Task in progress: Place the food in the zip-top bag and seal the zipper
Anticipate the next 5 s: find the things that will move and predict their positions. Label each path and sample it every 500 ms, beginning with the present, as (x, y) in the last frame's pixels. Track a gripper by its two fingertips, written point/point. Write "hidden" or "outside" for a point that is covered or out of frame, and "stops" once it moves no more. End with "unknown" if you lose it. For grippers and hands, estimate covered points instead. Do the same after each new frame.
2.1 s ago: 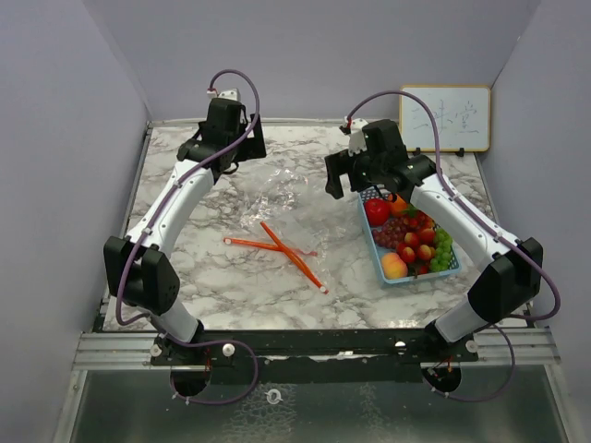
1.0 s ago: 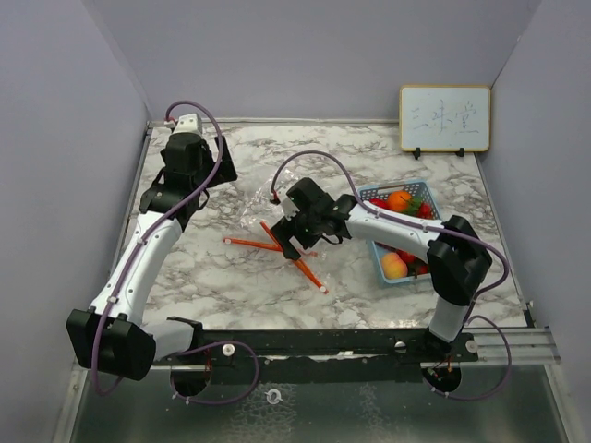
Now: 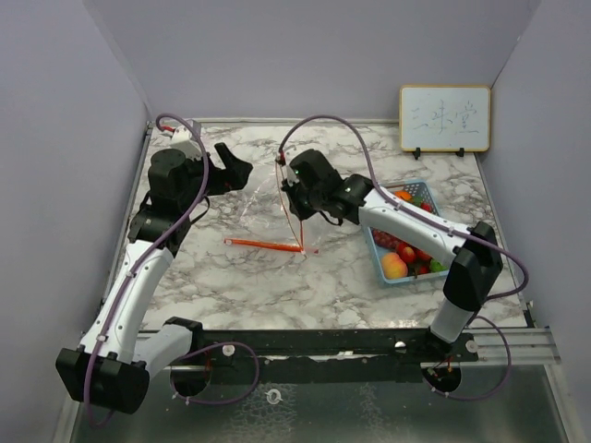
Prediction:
clear zip-top bag with orange zipper: (290, 209) (283, 192) (282, 189) (284, 188) (288, 186) (292, 181) (297, 187) stops
robot's left gripper: (224, 169)/(251, 164) (249, 174)/(267, 169) (265, 183)/(280, 177) (268, 186)/(274, 184) (257, 175)/(257, 175) (259, 167)/(260, 167) (287, 177)/(288, 177) (294, 177)/(295, 177) stops
robot's right gripper: (292, 210)/(293, 209) (285, 195)/(286, 194) (284, 195)/(285, 194) (284, 194)/(286, 193) (312, 168)/(314, 168) (332, 187)/(334, 187) (322, 187)/(347, 184) (354, 174)/(386, 174) (364, 202)/(393, 202) (368, 206)/(391, 209) (371, 191)/(395, 194)

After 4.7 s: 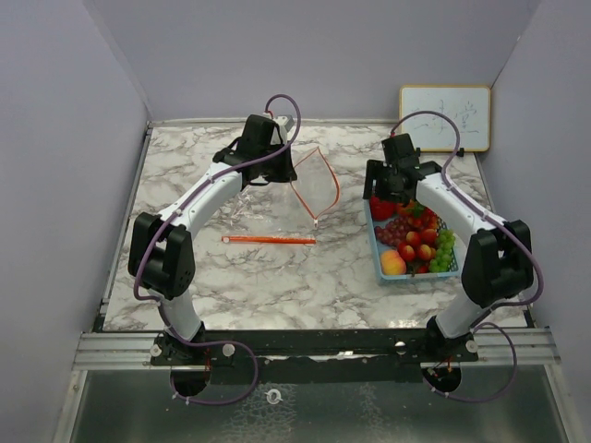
red apple: (381, 208) (381, 208) (380, 207) (381, 203) (363, 184) (328, 170) (318, 186) (308, 197) (299, 197) stops
orange: (405, 203) (405, 202) hidden hidden (404, 201) (404, 201) (404, 201) (403, 201) (402, 202) (403, 201) (359, 181)
small red fruit sprig with green leaves: (423, 214) (423, 214) (423, 214) (423, 214) (423, 213) (424, 212) (423, 212) (425, 210) (426, 212) (423, 211) (376, 197)
robot's right gripper: (366, 197)/(390, 200) (371, 196)/(395, 199) (371, 204)/(393, 206) (373, 202)/(395, 204) (369, 178)/(390, 178) (318, 173)/(333, 168) (319, 171)/(343, 166) (384, 179)/(416, 185) (389, 200)/(422, 201) (392, 200)/(418, 201) (373, 164)/(398, 164)

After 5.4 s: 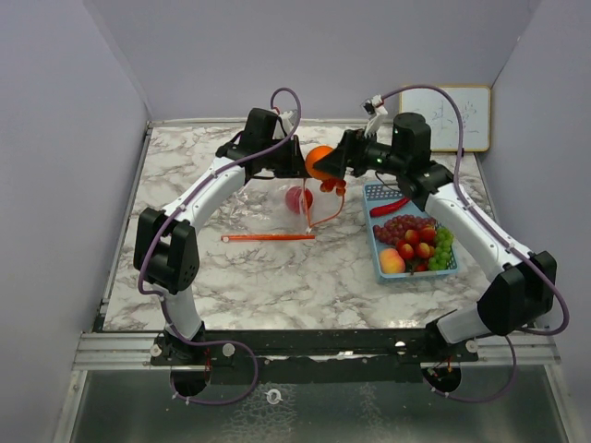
clear zip-top bag with orange zipper: (307, 194) (310, 193) (314, 192) (317, 191) (321, 190) stops
red apple: (298, 199) (302, 203) (305, 206) (309, 209) (312, 213) (316, 216) stops
orange: (319, 162) (319, 168) (318, 174) (318, 180) (317, 186) (316, 192) stops
small red fruit sprig with green leaves: (333, 185) (334, 186) (334, 188) (334, 190) (335, 192) stops
robot's left gripper: (312, 175)/(312, 175) (322, 167)/(323, 167) (327, 167)/(327, 167) (327, 174)/(327, 174) (306, 185)/(306, 185) (313, 172)/(313, 172) (315, 171)/(315, 171) (316, 171)/(316, 171) (312, 170)/(313, 170) stops
robot's right gripper: (316, 164)/(331, 159) (324, 179)/(342, 182) (329, 164)/(358, 166) (358, 148)/(392, 150) (375, 174)/(408, 179) (361, 175)/(390, 177) (381, 205)/(408, 205) (382, 201)/(403, 196) (376, 198)/(394, 193) (374, 202)/(392, 196) (371, 204)/(389, 198)

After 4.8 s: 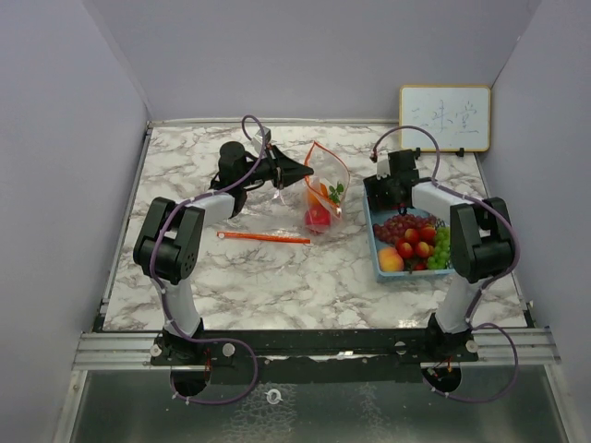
red chili pepper: (391, 204) (395, 213) (379, 158) (325, 165) (324, 204) (323, 213) stops
peach: (391, 260) (381, 258) (381, 258) (381, 258) (381, 258) (381, 258) (382, 258) (383, 258) (388, 258) (390, 255) (384, 232)
robot's right gripper: (371, 205)/(389, 199) (383, 203)/(388, 202) (366, 144)/(371, 143) (311, 139)/(312, 137) (324, 166)/(341, 164) (362, 188)/(389, 192) (374, 259)/(400, 265) (370, 253)/(396, 259) (383, 247)/(406, 253) (379, 259)/(406, 266) (377, 226)/(402, 230)

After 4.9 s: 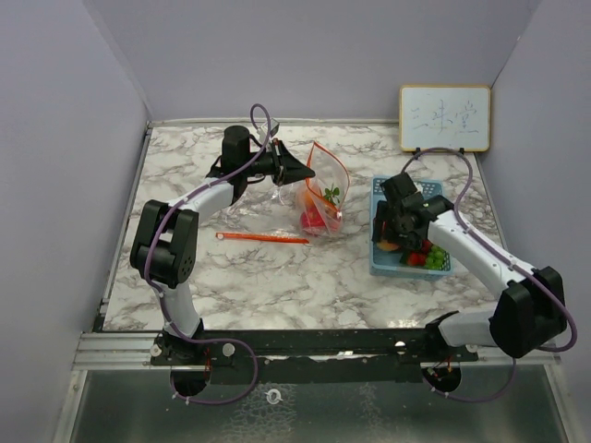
clear zip-top bag with orange zipper: (322, 191) (322, 191) (323, 191) (324, 191) (320, 187) (318, 189) (320, 203) (317, 204) (311, 194) (306, 186) (304, 186)
red apple: (312, 220) (312, 220) (312, 220) (312, 220) (308, 218) (305, 219) (306, 236) (304, 239) (303, 225) (302, 213) (300, 214)
orange: (309, 199) (309, 199) (309, 199) (308, 199) (302, 192) (301, 193) (306, 209) (306, 212) (299, 200) (292, 191) (291, 189)
small red fruit sprig with green leaves: (331, 201) (331, 201) (332, 204) (332, 208) (328, 203) (325, 203) (326, 217) (323, 218) (316, 203) (311, 191) (309, 191)
red chili pepper: (321, 214) (321, 214) (322, 215) (322, 216) (320, 212) (318, 213) (319, 230) (317, 233) (313, 218) (309, 205) (307, 205)
peach: (388, 239) (354, 181) (337, 167) (333, 184) (326, 188) (322, 195) (323, 211) (320, 214) (315, 199) (311, 186) (308, 186)
robot's left gripper: (315, 173)/(315, 173) (315, 173)/(315, 173) (315, 172)/(315, 172) (315, 172)/(315, 172) (317, 166)/(317, 166) (320, 169)/(320, 169) (323, 162)/(323, 162) (302, 165)/(302, 164) (306, 146)/(306, 146) (297, 175)/(298, 175) (298, 170)/(298, 170)
robot's right gripper: (378, 239)/(403, 244) (362, 179)/(386, 180) (322, 171)/(339, 169) (327, 181)/(354, 179) (335, 165)/(367, 163) (326, 146)/(357, 146) (352, 136)/(386, 131) (348, 161)/(379, 147) (337, 164)/(363, 148) (323, 188)/(338, 168) (304, 210)/(316, 189)

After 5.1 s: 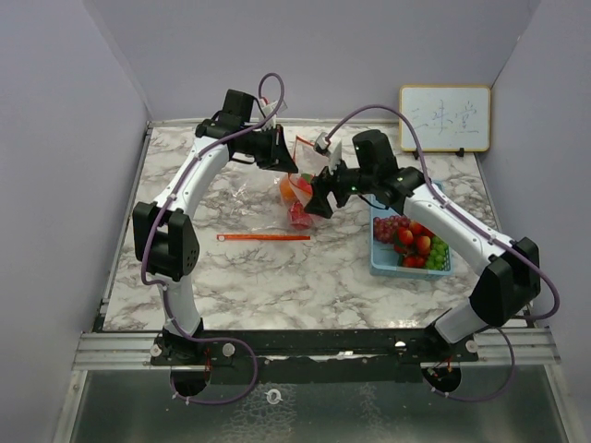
clear zip-top bag with orange zipper: (304, 186) (301, 186) (327, 184) (313, 181) (320, 186) (320, 184) (311, 191) (304, 202) stops
red apple: (300, 214) (295, 215) (308, 208) (289, 197) (296, 201) (298, 198) (288, 203) (273, 212) (277, 217) stops
orange: (291, 188) (286, 189) hidden hidden hidden hidden hidden (288, 216) (295, 220) stops
small red fruit sprig with green leaves: (308, 191) (309, 197) (340, 196) (317, 193) (321, 200) (321, 197) (310, 206) (303, 225) (308, 226) stops
red chili pepper: (307, 205) (306, 209) (324, 201) (304, 192) (311, 204) (313, 199) hidden (286, 223) (291, 227) stops
peach: (307, 186) (304, 189) (328, 183) (314, 178) (321, 187) (320, 185) (309, 194) (300, 206) stops
robot's left gripper: (298, 170)/(298, 170) (296, 165)/(301, 165) (267, 134)/(290, 142) (285, 159)/(307, 175) (295, 155)/(318, 175) (309, 154)/(309, 155) (298, 162)/(298, 162) (291, 172)/(291, 172) (293, 177)/(293, 178) stops
robot's right gripper: (305, 209)/(318, 189) (312, 194)/(313, 193) (320, 145)/(322, 145) (307, 150)/(309, 150) (301, 144)/(303, 145) (301, 145)/(303, 145) (318, 149)/(326, 149) (315, 159)/(330, 141) (300, 180)/(300, 161) (295, 174)/(293, 158) (290, 174)/(288, 164)

